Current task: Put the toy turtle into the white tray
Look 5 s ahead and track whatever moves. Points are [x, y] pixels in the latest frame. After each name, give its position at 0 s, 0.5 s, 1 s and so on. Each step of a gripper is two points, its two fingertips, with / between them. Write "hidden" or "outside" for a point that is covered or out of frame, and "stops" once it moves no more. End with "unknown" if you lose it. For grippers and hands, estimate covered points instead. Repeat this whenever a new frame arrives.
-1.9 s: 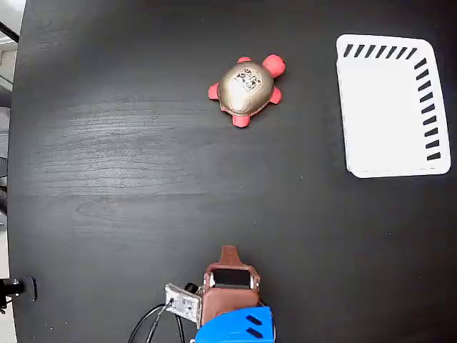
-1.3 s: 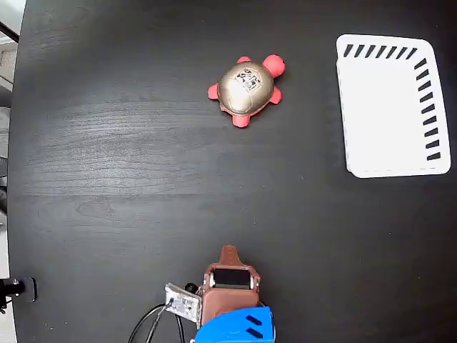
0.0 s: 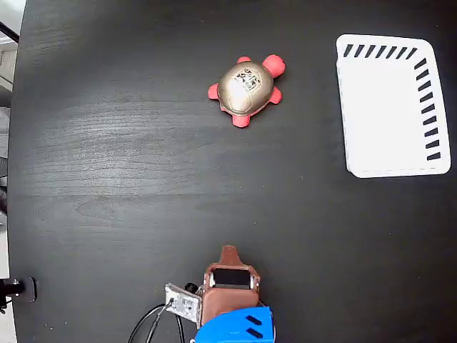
brown robot gripper: [228, 247]/[228, 251] [229, 246]/[229, 250] [232, 241]/[231, 246] [236, 197]/[236, 206] [239, 152]/[240, 167] [237, 121]/[246, 147] [234, 92]/[253, 130] [231, 69]/[258, 116] [232, 69]/[258, 112] [234, 71]/[256, 109] [237, 66]/[256, 105]

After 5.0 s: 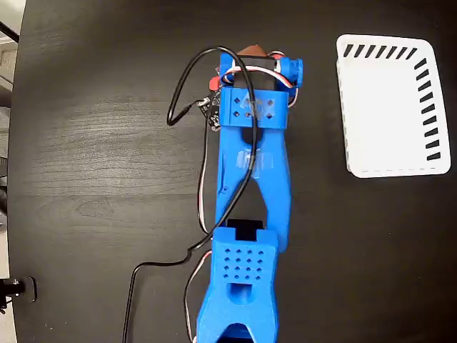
red toy turtle with gold shell: [248, 83] [277, 78] [351, 96] [396, 111] [410, 110] [394, 94] [383, 90] [381, 94] stops
brown robot gripper: [237, 66]/[256, 105] [269, 58]/[281, 102] [352, 76]/[344, 121] [405, 94]/[383, 133] [422, 94]/[394, 130] [410, 81]/[384, 120] [405, 78]/[376, 118] [388, 83]/[361, 123] [297, 131]/[284, 158] [240, 189]/[236, 200] [222, 226]/[222, 232]

